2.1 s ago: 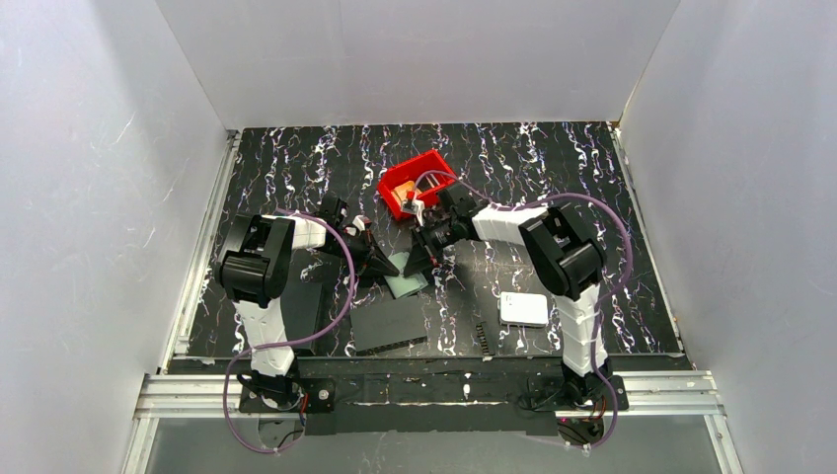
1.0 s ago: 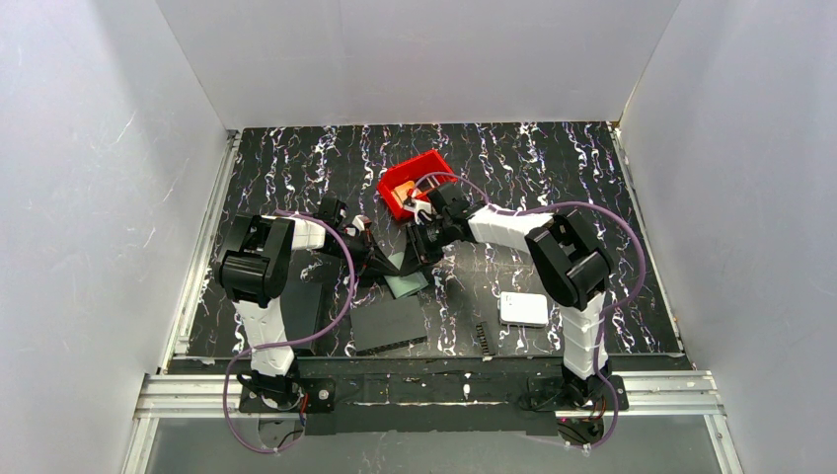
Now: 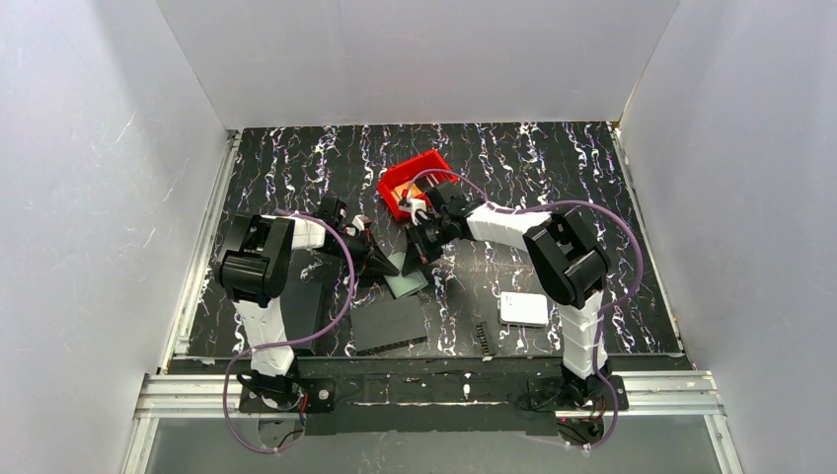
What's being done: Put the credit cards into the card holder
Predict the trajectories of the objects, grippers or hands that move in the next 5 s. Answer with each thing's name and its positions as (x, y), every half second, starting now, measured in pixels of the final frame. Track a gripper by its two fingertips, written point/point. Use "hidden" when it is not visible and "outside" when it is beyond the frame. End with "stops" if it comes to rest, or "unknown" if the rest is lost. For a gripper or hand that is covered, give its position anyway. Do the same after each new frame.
robot's left gripper: (397, 273)/(397, 273) (397, 273)/(398, 273) (397, 273)/(398, 272) (397, 273)/(398, 273) (397, 274)/(398, 273) (397, 274)/(398, 273) (397, 274)/(397, 274) (395, 275)/(398, 271) (382, 264)/(392, 251) (380, 284)/(388, 272) (381, 282)/(389, 271)
robot's right gripper: (403, 273)/(403, 273) (405, 273)/(405, 273) (407, 274)/(407, 274) (405, 275)/(405, 275) (403, 276)/(403, 276) (401, 276)/(401, 276) (397, 280)/(397, 280) (398, 281)/(399, 280) (402, 267)/(415, 261) (406, 273)/(415, 272) (416, 270)/(416, 270)

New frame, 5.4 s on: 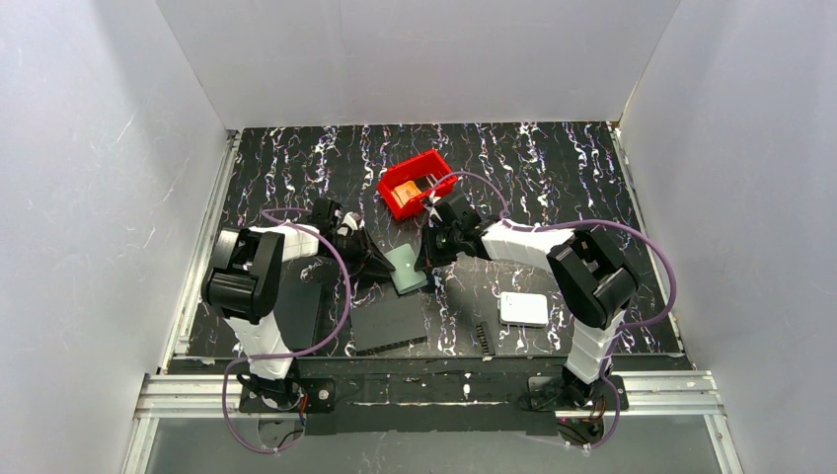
robot's left gripper: (390, 274)/(395, 268) (401, 244)/(401, 244) (407, 253)/(408, 253) (407, 255)/(408, 255) (412, 260)/(412, 259) (410, 263)/(410, 263) (409, 257)/(409, 256) (412, 240)/(412, 240) (412, 250)/(413, 250) stops
robot's right gripper: (419, 267)/(419, 267) (419, 267)/(419, 267) (419, 266)/(419, 266) (419, 267)/(419, 267) (418, 268)/(418, 268) (419, 266)/(419, 266) (419, 267)/(419, 267) (419, 267)/(419, 267) (420, 267)/(420, 267) (421, 265)/(431, 264) (422, 249)/(436, 246)

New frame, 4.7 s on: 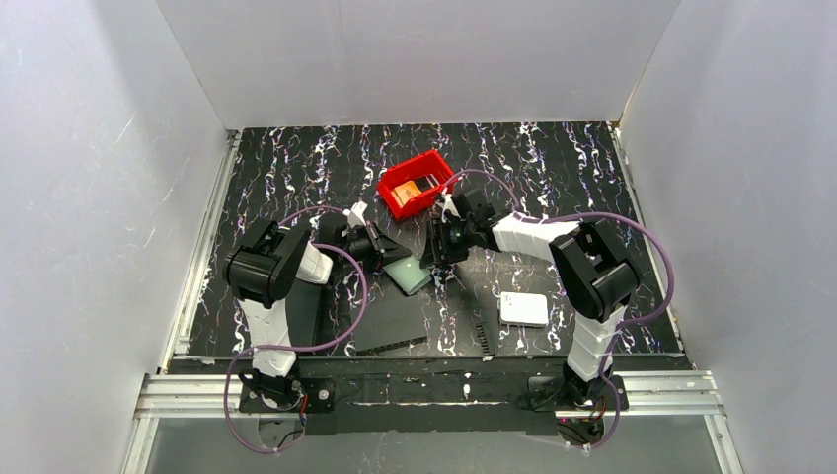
robot's right gripper: (422, 264)/(436, 263) (419, 246)/(432, 242) (415, 255)/(425, 250) (418, 254)/(423, 251) (419, 251)/(419, 251) (417, 256)/(417, 256) (413, 256)/(413, 256) (412, 259)/(412, 259) stops

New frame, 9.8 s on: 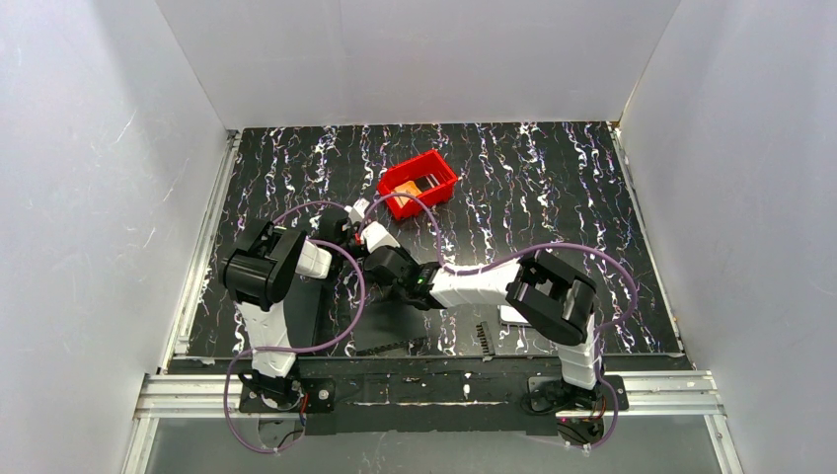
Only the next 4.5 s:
green card holder: hidden (398, 278) (395, 276) (395, 276) (415, 267) (439, 255) (505, 243) (516, 243) stops
red plastic bin: (417, 183) (417, 183) (417, 183) (417, 183) (420, 181) (424, 179) (485, 165) (496, 166) stops
robot's left gripper: (409, 254)/(409, 254) (410, 258)/(410, 258) (410, 257)/(410, 257) (383, 232)/(397, 223) (371, 293)/(385, 280) (431, 259)/(441, 253) (501, 244)/(513, 238) (467, 229)/(490, 223) (324, 153)/(362, 163) (230, 156)/(281, 166)
robot's right gripper: (400, 272)/(401, 272) (386, 282)/(390, 279) (387, 305)/(400, 297) (419, 270)/(440, 263) (406, 278)/(420, 279) (448, 259)/(459, 263) (511, 247)/(529, 259) (534, 240)/(562, 252) (606, 161)/(649, 178) (673, 141)/(724, 168)

